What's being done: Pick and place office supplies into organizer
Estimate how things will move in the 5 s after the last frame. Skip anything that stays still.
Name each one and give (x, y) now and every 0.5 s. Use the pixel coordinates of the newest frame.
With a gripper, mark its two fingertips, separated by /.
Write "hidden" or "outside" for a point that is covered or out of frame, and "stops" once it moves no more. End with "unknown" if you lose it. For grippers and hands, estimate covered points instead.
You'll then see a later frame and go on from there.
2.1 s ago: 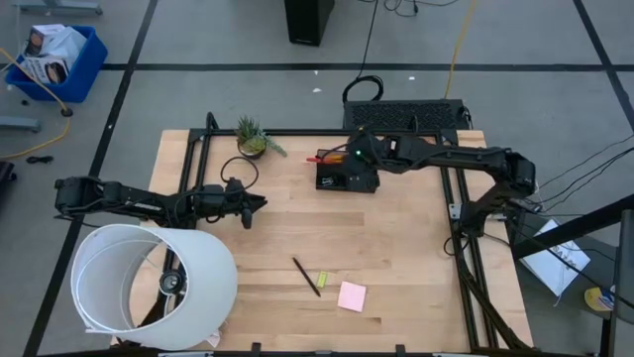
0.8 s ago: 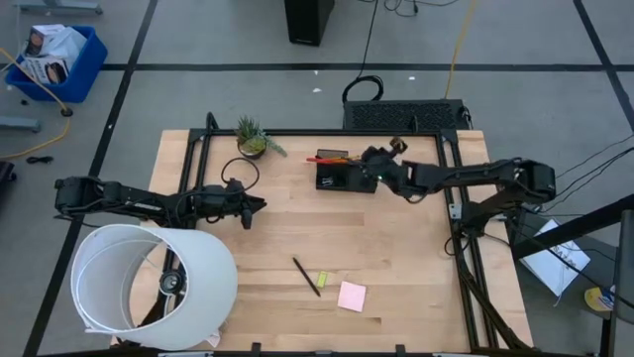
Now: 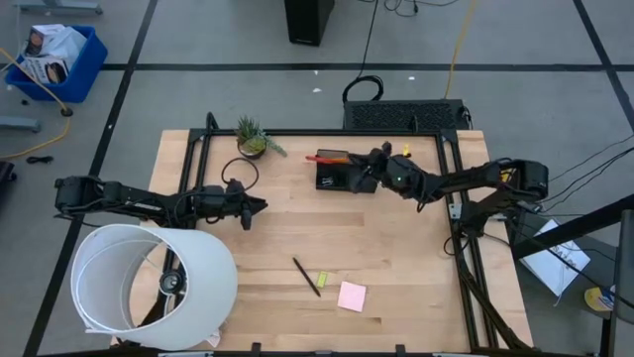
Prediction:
robot's right gripper: (348, 153)/(349, 153) (354, 158)/(354, 158) (348, 201)/(348, 201) (351, 240)/(351, 240) (350, 291)/(349, 288) (324, 300)/(327, 284) (324, 291)/(326, 280) (341, 285)/(343, 280) (340, 322)/(340, 322) (330, 338)/(330, 338) (349, 328)/(350, 320)

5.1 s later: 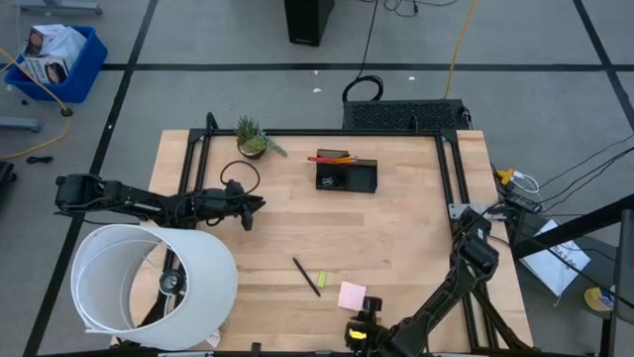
pink sticky note pad: (352, 297) (352, 296) (352, 296) (351, 279) (351, 252) (351, 225) (359, 202) (367, 178) (363, 175) stops
robot's right gripper: (350, 326)/(351, 316) (352, 316)/(354, 304) (353, 308)/(355, 298) (357, 286)/(357, 285) (356, 258)/(356, 258) (354, 232)/(354, 232) (373, 195)/(373, 195) (370, 183)/(370, 183) (366, 177)/(366, 177) (364, 175)/(364, 175) (360, 181)/(361, 174)

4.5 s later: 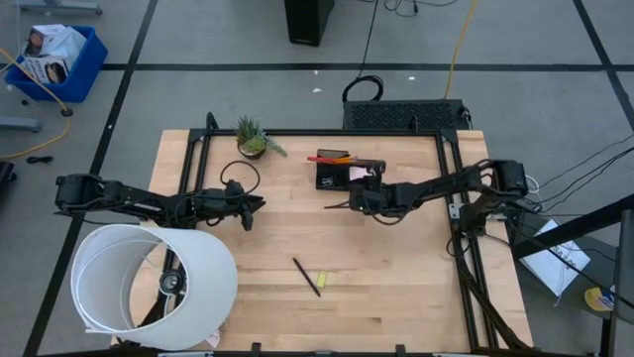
robot's right gripper: (364, 175)/(364, 175) (360, 182)/(360, 175) (347, 210)/(351, 199) (333, 245)/(338, 236) (327, 256)/(331, 247) (320, 262)/(324, 254) (313, 272)/(316, 263) (308, 271)/(311, 263) (314, 280)/(317, 271) (324, 288)/(327, 279) (331, 297)/(333, 287)

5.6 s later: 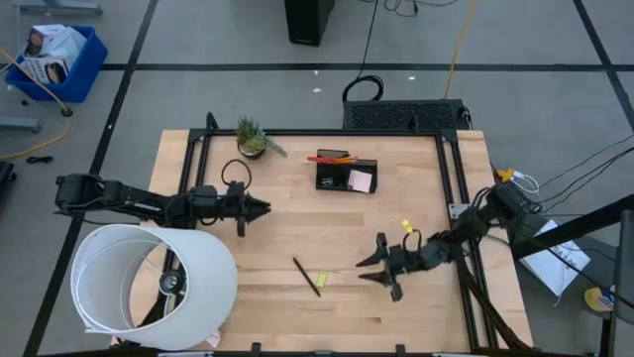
black pen: (306, 277) (306, 277) (306, 277) (306, 277) (306, 277) (306, 277) (306, 277) (306, 277) (307, 277) (309, 273) (315, 266)
yellow-green eraser: (322, 280) (322, 280) (322, 280) (322, 280) (322, 280) (322, 280) (322, 280) (322, 280) (322, 279) (326, 275) (330, 269)
robot's left gripper: (271, 206)/(272, 210) (269, 229)/(268, 234) (276, 251)/(273, 257) (285, 256)/(281, 262) (280, 272)/(274, 277) (299, 274)/(292, 281) (305, 267)/(294, 278) (307, 267)/(297, 278) (306, 271)/(301, 276) (307, 270)/(306, 272) (312, 265)/(311, 267)
robot's right gripper: (359, 277)/(357, 268) (382, 240)/(381, 231) (380, 242)/(380, 234) (379, 223)/(381, 216) stops

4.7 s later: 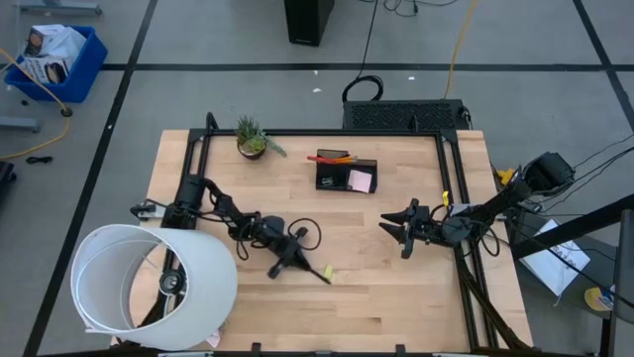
black pen: (311, 270) (317, 264) (317, 248) (316, 214) (315, 174) (317, 155) (322, 153) stops
robot's left gripper: (310, 267)/(308, 270) (314, 262)/(313, 264) (316, 251)/(315, 254) (310, 212)/(311, 214) (307, 162)/(308, 164) (309, 149)/(309, 151) (311, 145)/(312, 148) (316, 149)/(316, 152) (321, 146)/(321, 146) (342, 124)/(342, 124) (322, 127)/(322, 127)

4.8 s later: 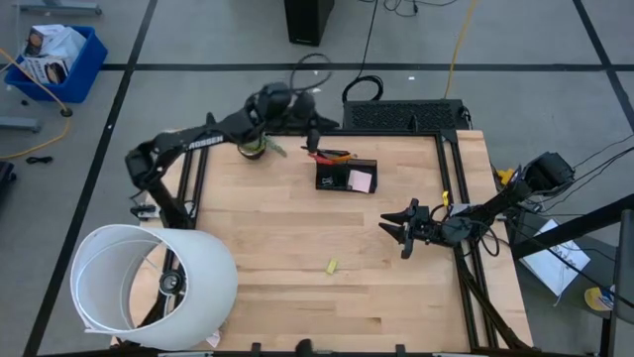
robot's left gripper: (337, 125)/(337, 125) (308, 137)/(308, 137) (295, 147)/(295, 147) (304, 154)/(304, 154) (310, 150)/(310, 150) (312, 148)/(312, 148) (320, 147)/(320, 147) (330, 153)/(330, 153) (330, 157)/(330, 157) (322, 152)/(322, 153) (305, 154)/(308, 156)

